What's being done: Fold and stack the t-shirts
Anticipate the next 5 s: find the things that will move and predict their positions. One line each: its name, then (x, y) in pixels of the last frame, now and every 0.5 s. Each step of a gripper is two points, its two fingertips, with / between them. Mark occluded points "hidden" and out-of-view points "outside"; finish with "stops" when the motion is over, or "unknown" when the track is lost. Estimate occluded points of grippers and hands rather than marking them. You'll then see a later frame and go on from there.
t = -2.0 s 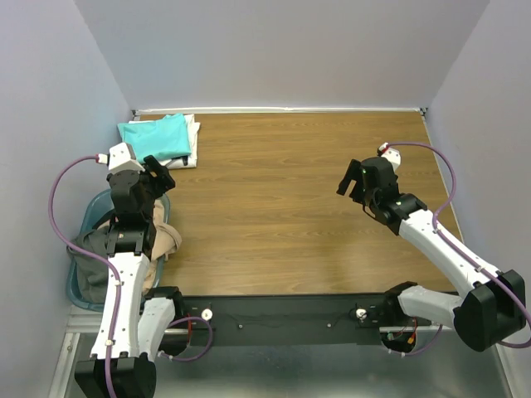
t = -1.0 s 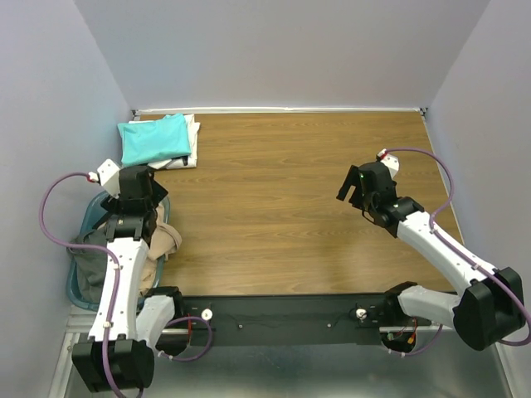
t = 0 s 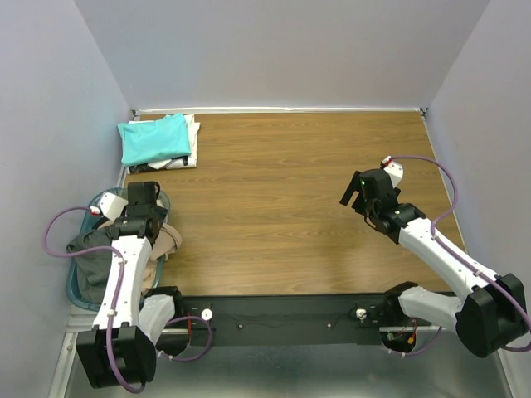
dark grey t-shirt: (97, 263) (98, 264) (99, 265) (100, 260) (131, 174) (217, 140) (268, 187) stops
robot's left gripper: (146, 236)/(156, 216) (106, 251)/(112, 222) (113, 267)/(115, 241) (116, 236)/(116, 236) (116, 161)/(116, 161) (212, 89)/(212, 89) (219, 171)/(237, 164) (215, 193)/(231, 188) (211, 201)/(226, 198) (220, 196)/(232, 194) (227, 194)/(227, 194)
robot's right gripper: (346, 195)/(370, 205) (345, 196)/(368, 206) (341, 192)/(365, 200) (341, 190)/(365, 198) (339, 187)/(364, 194) (342, 184)/(366, 192) (345, 188)/(370, 195) (323, 206)/(343, 210) (303, 202)/(318, 204) (292, 204)/(305, 205) (293, 203)/(293, 203)

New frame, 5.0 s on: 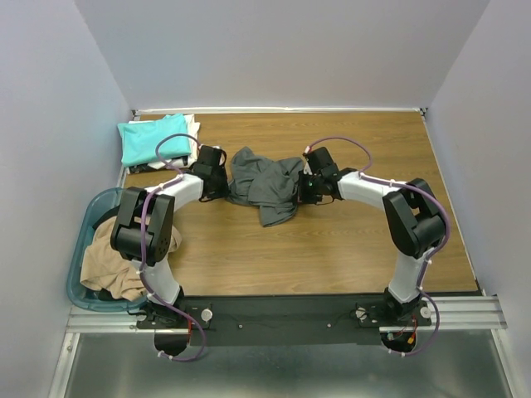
dark grey t-shirt: (265, 186) (267, 139) (286, 170) (281, 182) (280, 185) (280, 185) (280, 185) (280, 185) (285, 178) (307, 145) (296, 173)
robot's left gripper: (227, 194)/(227, 194) (199, 109)/(199, 109) (187, 153)/(200, 147) (198, 190)/(214, 183) (226, 164)/(242, 161) (229, 163)/(245, 161) (234, 174)/(249, 172) (236, 177)/(250, 176) (243, 176)/(243, 176) (245, 122)/(245, 122) (220, 198)/(232, 196)
robot's right gripper: (293, 203)/(293, 203) (345, 114)/(345, 114) (387, 143)/(398, 146) (352, 190)/(374, 195) (343, 198)/(356, 201) (344, 199)/(354, 201) (345, 196)/(353, 198) (346, 195)/(354, 196) (352, 188)/(352, 188) (383, 114)/(383, 114) (384, 163)/(384, 163)

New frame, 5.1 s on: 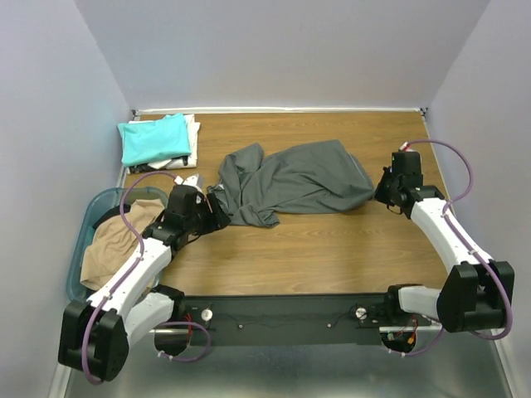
dark grey t-shirt: (292, 182) (291, 183) (291, 183) (291, 183) (285, 176) (277, 154) (268, 127) (205, 161) (218, 184) (260, 183) (262, 185)
robot's left gripper: (215, 222)/(230, 218) (229, 204)/(244, 201) (246, 202)/(260, 203) (245, 205)/(255, 206) (245, 203)/(245, 203) (201, 99)/(201, 99) (153, 54)/(153, 54) (189, 37)/(189, 37) (226, 85)/(226, 85) (311, 82)/(311, 82) (202, 112)/(202, 112)
robot's right gripper: (377, 194)/(377, 194) (372, 199)/(372, 199) (371, 199)/(371, 199) (371, 199)/(371, 199) (372, 194)/(372, 194) (389, 134)/(389, 134) (421, 100)/(421, 100) (409, 90)/(409, 90) (347, 167)/(347, 167) (348, 171)/(348, 171) (333, 179)/(333, 179)

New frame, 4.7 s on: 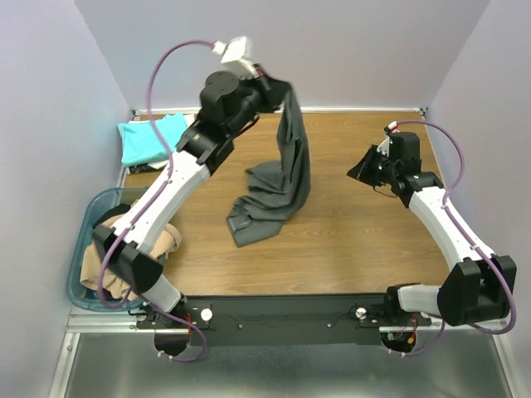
dark grey t-shirt: (275, 182) (253, 187) (239, 189) (239, 189) (237, 187) (250, 185) (268, 202) (272, 206) stops
robot's left gripper: (286, 82)/(286, 82) (185, 118)/(185, 118) (183, 124)/(183, 124) (183, 124)/(183, 124) (179, 126)/(179, 126) (154, 112)/(154, 112) (174, 163)/(174, 163) (178, 173)/(178, 173) stops
robot's right gripper: (348, 173)/(348, 173) (304, 192)/(306, 192) (257, 222)/(266, 220) (241, 239)/(251, 234) (256, 229)/(256, 229) (334, 205)/(334, 205) (347, 209)/(362, 208) (313, 202)/(325, 201) (308, 198)/(320, 197) (311, 202)/(320, 201) (317, 196)/(317, 196)

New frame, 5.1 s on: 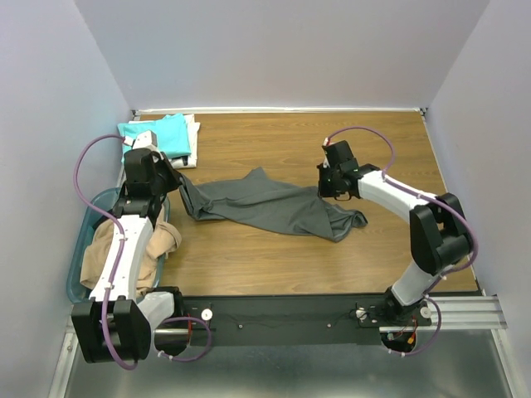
dark grey t-shirt: (273, 206) (277, 179) (256, 106) (272, 118) (276, 130) (281, 126) (290, 145) (278, 201) (282, 213) stops
robot's left gripper: (178, 172)/(178, 172) (175, 137)/(175, 137) (141, 38)/(141, 38) (86, 12)/(86, 12) (178, 52)/(178, 52) (156, 43)/(156, 43) (132, 39)/(132, 39) (213, 93)/(221, 91) (235, 131)/(250, 128) (226, 183)/(242, 180) (227, 184)/(243, 181)
robot's right gripper: (319, 194)/(319, 194) (346, 144)/(346, 144) (395, 74)/(395, 74) (454, 68)/(454, 68) (404, 96)/(404, 96) (441, 96)/(441, 96) (462, 98)/(462, 98) (385, 150)/(385, 150) (352, 159)/(378, 163) (335, 184)/(357, 187) (331, 196)/(352, 200)

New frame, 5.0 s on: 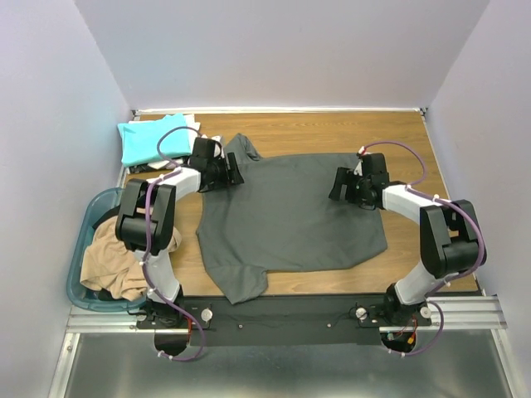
dark grey t-shirt: (283, 216) (282, 193) (282, 192) (282, 192) (282, 192) (282, 192) (287, 192) stops
robot's left gripper: (227, 184)/(243, 181) (229, 165)/(245, 161) (226, 161)/(242, 158) (228, 182)/(244, 180) (231, 192)/(247, 190) (231, 192)/(247, 189) (231, 191)/(247, 189) (231, 191)/(247, 189) (230, 192)/(246, 190) (229, 193)/(245, 191) (224, 192)/(240, 190)
robot's right gripper: (331, 196)/(352, 200) (324, 176)/(345, 180) (324, 171)/(344, 175) (339, 191)/(362, 198) (346, 219)/(369, 231) (352, 221)/(364, 226) (373, 209)/(381, 214) (371, 221)/(386, 228) (363, 229)/(377, 235) (364, 233)/(373, 237) (376, 214)/(376, 214)

